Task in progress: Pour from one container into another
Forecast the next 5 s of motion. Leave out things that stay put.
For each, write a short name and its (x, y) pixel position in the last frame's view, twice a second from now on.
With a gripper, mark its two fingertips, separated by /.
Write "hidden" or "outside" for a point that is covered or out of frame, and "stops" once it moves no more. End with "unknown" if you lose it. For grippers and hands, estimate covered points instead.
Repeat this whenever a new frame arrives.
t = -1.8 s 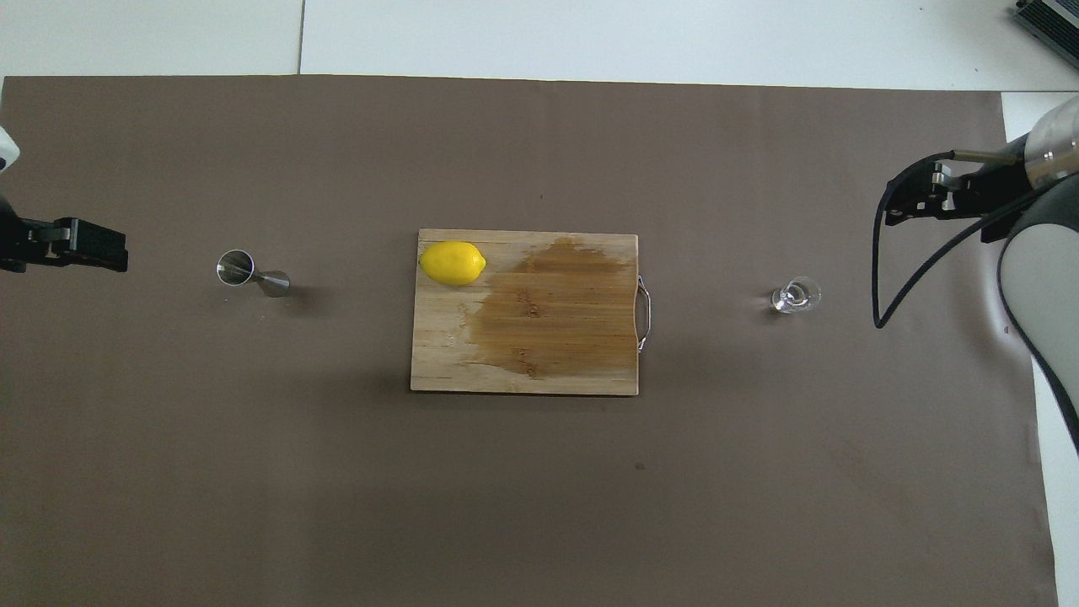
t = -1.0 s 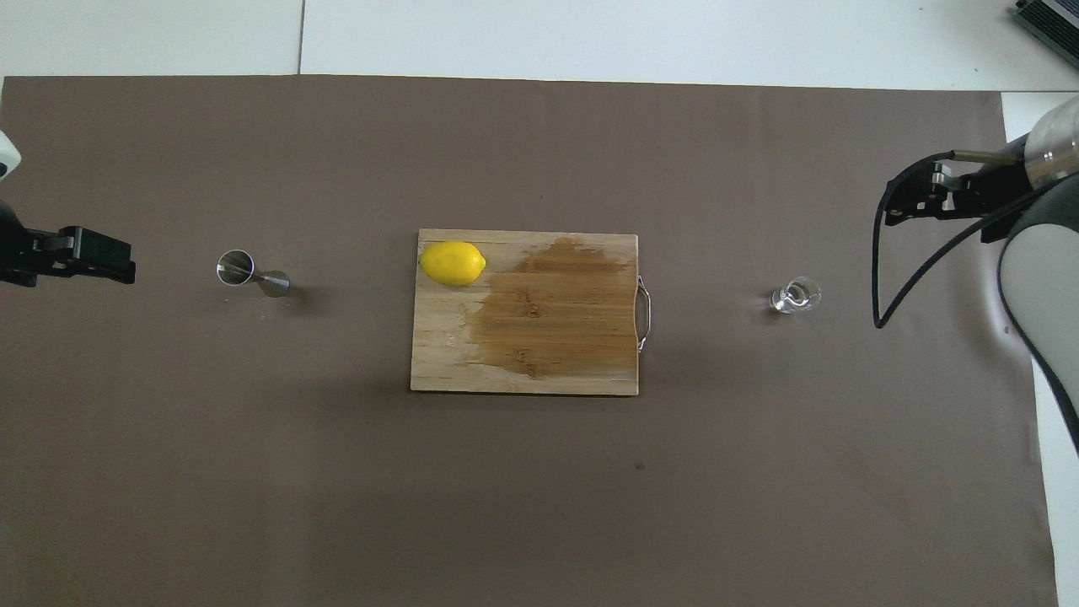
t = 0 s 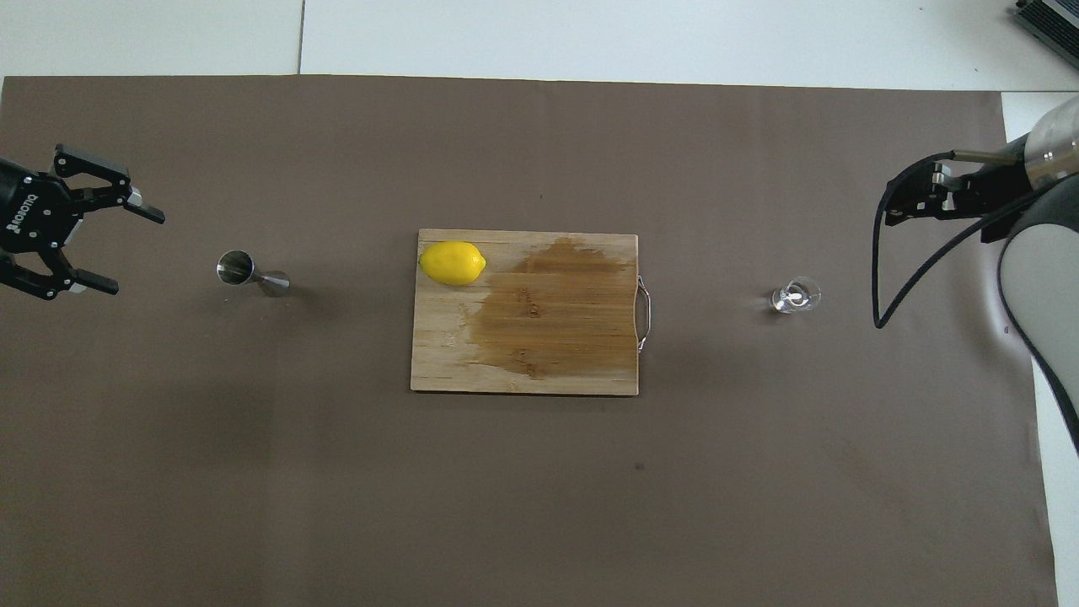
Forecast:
robot's left gripper: (173, 217)/(133, 281) (160, 195)/(140, 268) (184, 165)/(167, 235) (187, 179)/(173, 244) (204, 218)/(191, 279) (222, 235)/(211, 297) (233, 243)/(226, 303) (239, 245)/(233, 304) (244, 237)/(241, 298) (250, 236)/(251, 296) (246, 230)/(250, 291)

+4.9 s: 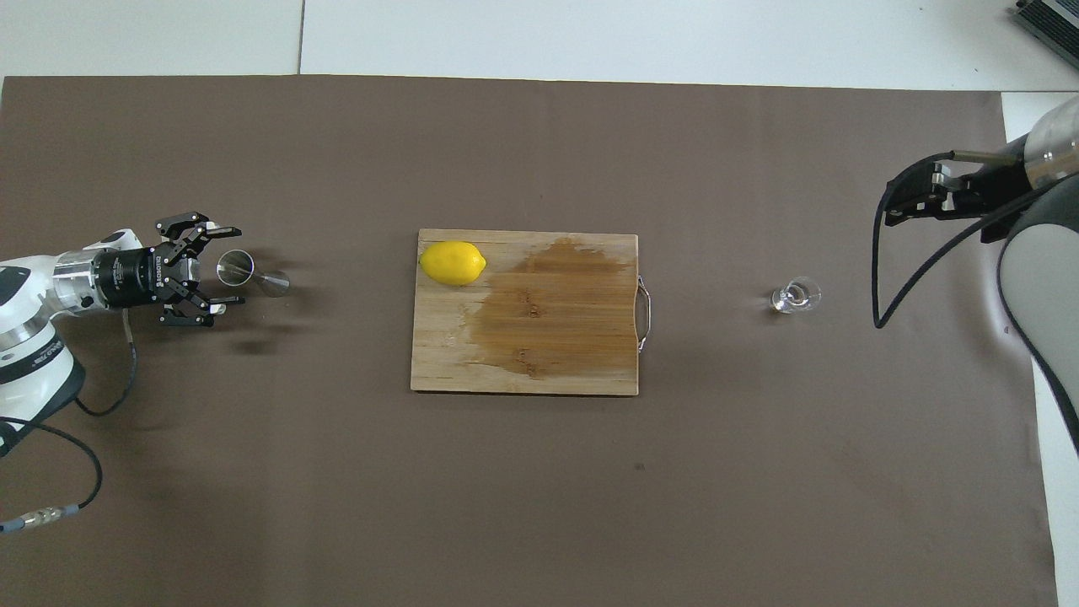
steel jigger: (251, 273) (251, 273) (251, 273) (251, 273) (252, 270) (256, 267) (297, 252) (355, 232) (429, 222) (502, 225) (532, 243)
robot's left gripper: (246, 230)/(250, 291) (247, 230)/(251, 291) (249, 232)/(253, 289) (254, 236)/(258, 279) (259, 241)/(262, 272) (263, 240)/(265, 271) (295, 228)/(297, 259) (355, 198)/(356, 232) (441, 195)/(443, 230) (513, 203)/(517, 237) (548, 224)/(554, 259)

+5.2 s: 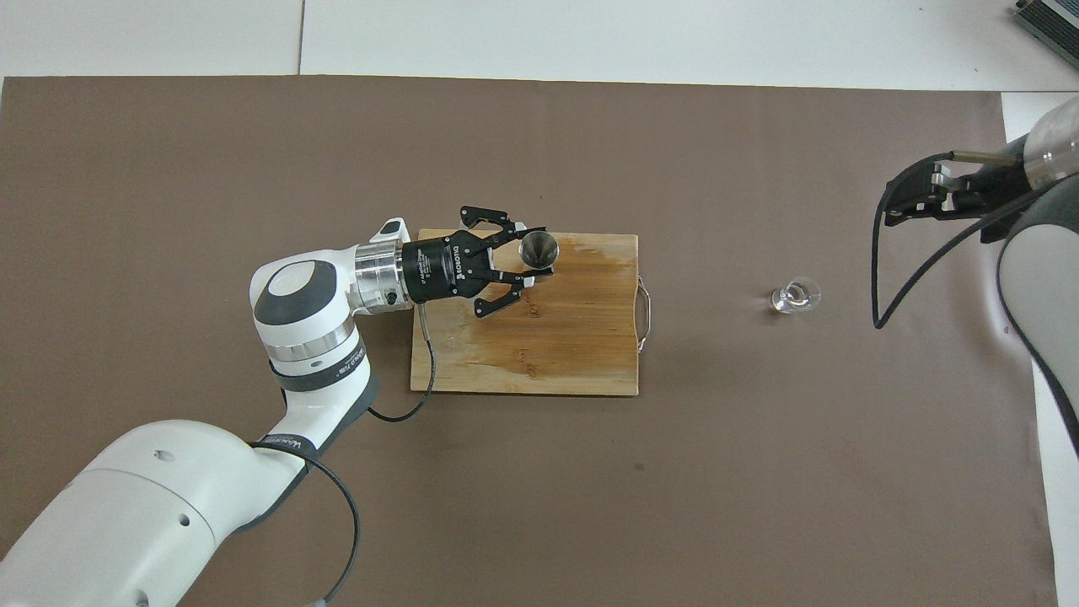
steel jigger: (539, 250) (543, 269) (548, 292) (541, 295) stops
robot's left gripper: (548, 228)/(553, 262) (551, 246)/(556, 279) (557, 269)/(561, 302) (550, 273)/(554, 305) (550, 275)/(554, 307) (548, 275)/(552, 307) (551, 275)/(555, 309) (539, 261)/(547, 323) (520, 263)/(524, 325) (458, 247)/(455, 310) (379, 240)/(364, 304)
robot's right gripper: (984, 231)/(894, 215) (984, 231)/(894, 215) (984, 231)/(894, 215) (984, 231)/(894, 215) (984, 231)/(894, 215) (984, 231)/(894, 215) (984, 231)/(894, 216) (1026, 263)/(929, 251) (1008, 282)/(914, 271) (1035, 295)/(942, 290) (1048, 298)/(953, 293)

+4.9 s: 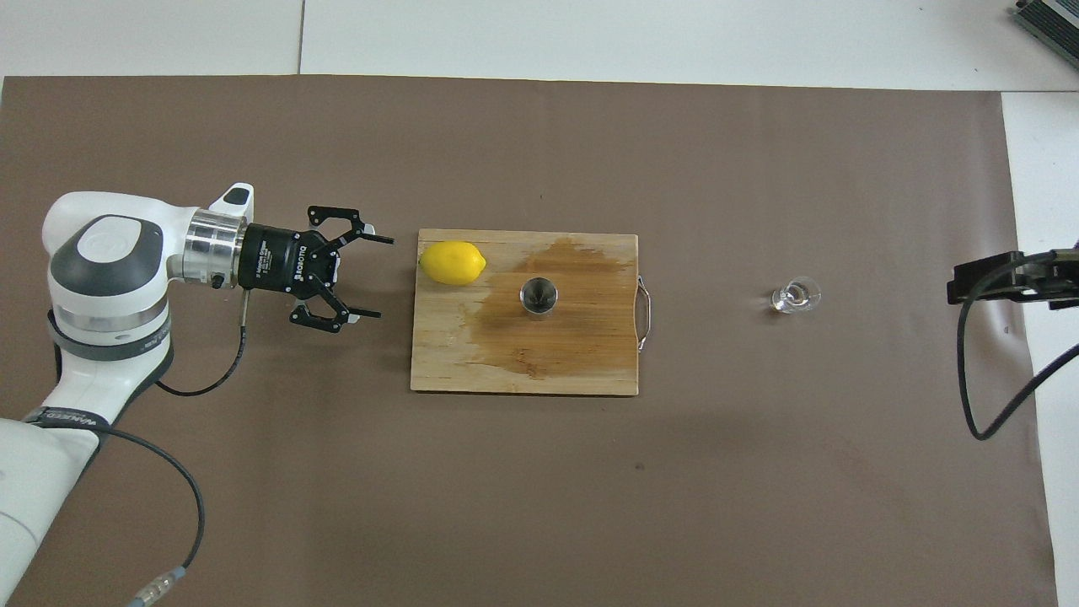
robot's left gripper: (399, 240)/(388, 305) (326, 241)/(299, 302) (260, 248)/(207, 291) (216, 233)/(147, 241) (200, 211)/(125, 211) (207, 220)/(131, 215) (202, 253)/(126, 248) (169, 309)/(87, 302) (190, 323)/(111, 318) (171, 281)/(89, 282) (160, 267)/(75, 268)
robot's right gripper: (1050, 298)/(954, 293) (1002, 277)/(925, 286) (960, 260)/(924, 305) (890, 243)/(873, 297) (849, 263)/(843, 318) (832, 269)/(827, 325) (808, 259)/(801, 314) (809, 259)/(801, 313) (800, 260)/(793, 313) (793, 265)/(787, 308) (790, 270)/(785, 301)

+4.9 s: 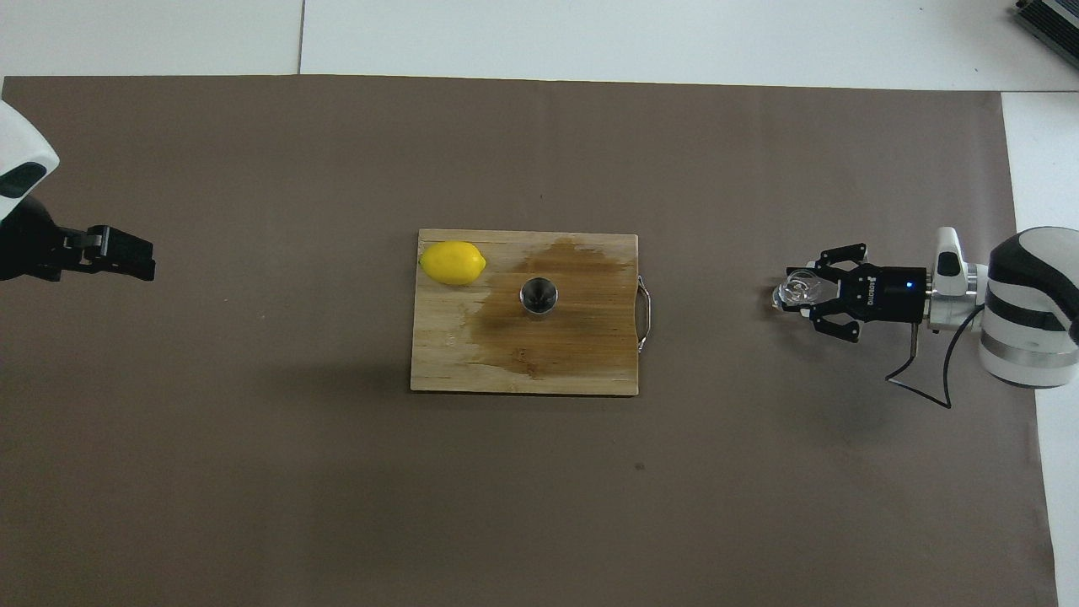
clear shot glass: (796, 293) (802, 274) (750, 245) (678, 251) (639, 258) (617, 268) (599, 278) (590, 281) (582, 282) (574, 282) (566, 283)
robot's left gripper: (160, 267)/(76, 268) (162, 267)/(78, 268) (160, 267)/(75, 268) (160, 267)/(76, 268) (160, 267)/(76, 268) (160, 266)/(75, 267) (138, 248)/(48, 249) (137, 238)/(47, 239) (139, 251)/(49, 252) stops
robot's right gripper: (789, 270)/(785, 302) (795, 255)/(791, 284) (744, 224)/(738, 255) (663, 234)/(659, 266) (626, 243)/(624, 277) (608, 253)/(606, 287) (594, 263)/(591, 296) (583, 269)/(580, 303) (575, 268)/(571, 302) stops

